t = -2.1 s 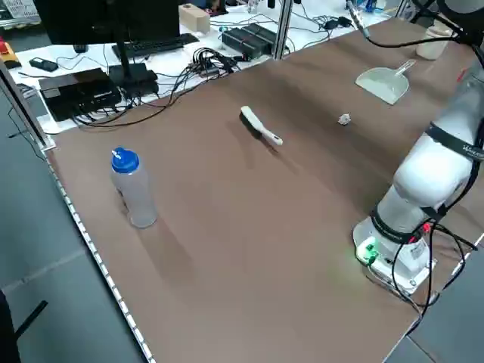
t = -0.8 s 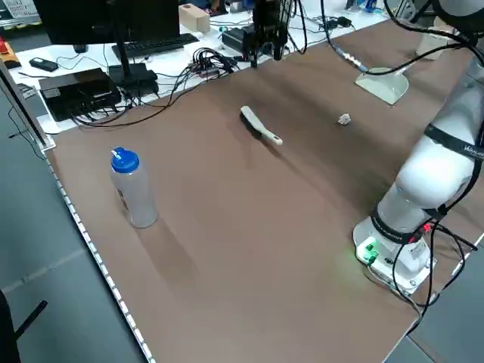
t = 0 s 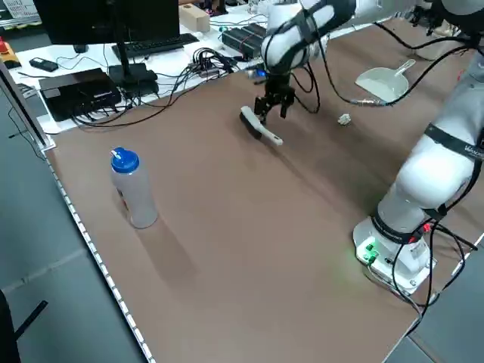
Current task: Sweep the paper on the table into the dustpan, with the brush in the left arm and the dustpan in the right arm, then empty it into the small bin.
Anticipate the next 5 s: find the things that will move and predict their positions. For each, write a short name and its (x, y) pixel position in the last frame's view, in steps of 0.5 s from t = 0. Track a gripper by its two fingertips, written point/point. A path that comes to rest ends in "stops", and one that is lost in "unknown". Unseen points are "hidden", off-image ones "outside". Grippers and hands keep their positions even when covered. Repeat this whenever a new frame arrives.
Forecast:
white brush with black bristles: (259, 126) (259, 126) (259, 126) (261, 125) (268, 121) (276, 117) (298, 116) (328, 117) (354, 118) (359, 117) (364, 117)
pale green dustpan: (385, 82) (385, 82) (385, 82) (385, 82) (385, 82) (385, 82) (382, 82) (378, 82) (374, 83) (370, 88) (367, 94)
robot's left gripper: (282, 117)/(264, 124) (281, 133)/(266, 139) (278, 138)/(267, 142) (276, 139)/(269, 142) (274, 137)/(268, 139) (288, 127)/(282, 129) (328, 118)/(323, 120) (358, 115)/(355, 118) (383, 121)/(379, 123) (387, 126)/(385, 128) (396, 121)/(395, 124)
robot's right gripper: (418, 25)/(431, 34) (411, 39)/(426, 48) (403, 54)/(418, 62) (403, 59)/(418, 66) (400, 63)/(415, 71) (402, 67)/(410, 71) (403, 67)/(408, 69) (401, 59)/(406, 62) (396, 64)/(401, 67) (391, 70)/(396, 73) (386, 72)/(391, 75)

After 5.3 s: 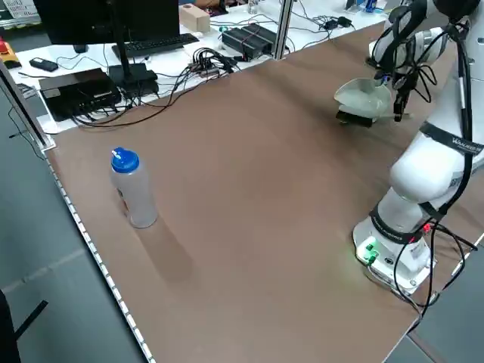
white brush with black bristles: (368, 116) (368, 117) (368, 115) (371, 111) (373, 107) (375, 104) (375, 103) (375, 103) (372, 102) (365, 99) (334, 90)
pale green dustpan: (365, 97) (365, 99) (365, 100) (363, 100) (362, 100) (360, 99) (359, 98) (358, 97) (358, 94) (361, 86) (372, 56)
robot's left gripper: (399, 117)/(398, 120) (399, 122)/(397, 125) (400, 114)/(398, 117) (406, 117)/(405, 120) (405, 109)/(403, 113) (404, 108)/(401, 112) (404, 111)/(402, 114) (408, 107)/(406, 110) (408, 108)/(405, 110) (396, 111)/(393, 113) (366, 91)/(363, 92)
robot's right gripper: (385, 75)/(390, 78) (384, 80)/(390, 83) (384, 80)/(390, 83) (384, 80)/(390, 83) (381, 79)/(387, 82) (378, 80)/(384, 83) (377, 80)/(382, 83) (375, 78)/(380, 81) (372, 81)/(377, 83) (376, 74)/(382, 77) (391, 49)/(396, 52)

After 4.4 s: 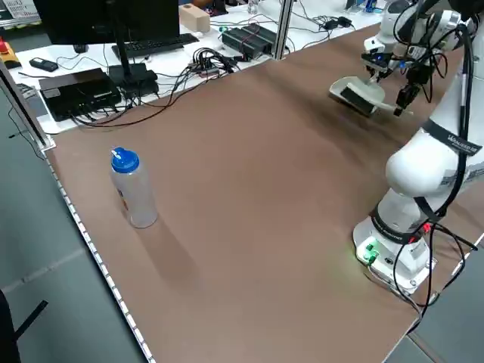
white brush with black bristles: (371, 101) (340, 92) (310, 82) (293, 94) (277, 106) (272, 116) (267, 125) (265, 129) stops
pale green dustpan: (358, 92) (369, 62) (380, 32) (391, 18) (401, 4) hidden hidden hidden hidden hidden hidden
robot's left gripper: (399, 113)/(396, 114) (375, 95)/(371, 96) (334, 89)/(330, 91) (309, 98)/(303, 100) (298, 113)/(292, 115) (293, 121)/(288, 124) (291, 132)/(286, 135) (289, 136)/(284, 139) stops
robot's right gripper: (374, 77)/(379, 80) (387, 54)/(393, 57) (405, 26)/(409, 29) (424, 10)/(426, 13) (435, 8)/(434, 10) (438, 2)/(435, 3) (444, 1)/(438, 0) (448, 1)/outside (447, 7)/(441, 5) (447, 10)/(443, 6) (451, 8)/(448, 3)

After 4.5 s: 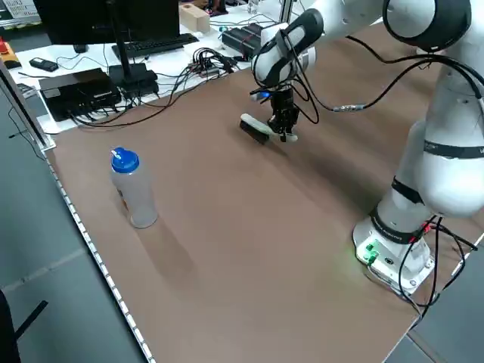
pale green dustpan: hidden hidden hidden hidden hidden hidden hidden (442, 11) (443, 11) (440, 9) (434, 5)
robot's left gripper: (289, 136)/(284, 140) (289, 137)/(284, 140) (291, 134)/(280, 140) (285, 105)/(268, 113) (282, 74)/(264, 81) (294, 52)/(276, 59) (302, 36)/(284, 42) (309, 17)/(290, 25) (311, 9)/(291, 17) (312, 10)/(290, 16) (308, 10)/(287, 16)
robot's right gripper: (447, 10)/(443, 6) (451, 8)/(448, 3) (456, 7)/(452, 2) (453, 2)/outside outside outside outside outside outside outside outside

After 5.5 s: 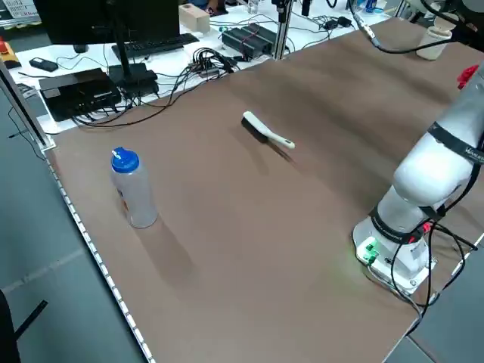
pale green dustpan: (427, 2) (405, 5) (391, 21) (385, 41) (381, 57) (380, 67) (380, 75) stops
robot's left gripper: (305, 14)/(284, 20) (304, 16)/(283, 22) (304, 17)/(283, 24) (300, 10)/(279, 17) (300, 8)/(279, 15) (302, 8)/(280, 14) (300, 7)/(279, 13) stops
robot's right gripper: outside (426, 11)/(424, 9) (419, 26)/(419, 28) (411, 40)/(414, 42) (403, 50)/(407, 53) (402, 61)/(406, 64) (400, 63)/(405, 66) (402, 61)/(407, 64) (401, 60)/(408, 64) (402, 44)/(415, 52) (414, 7)/(422, 16)

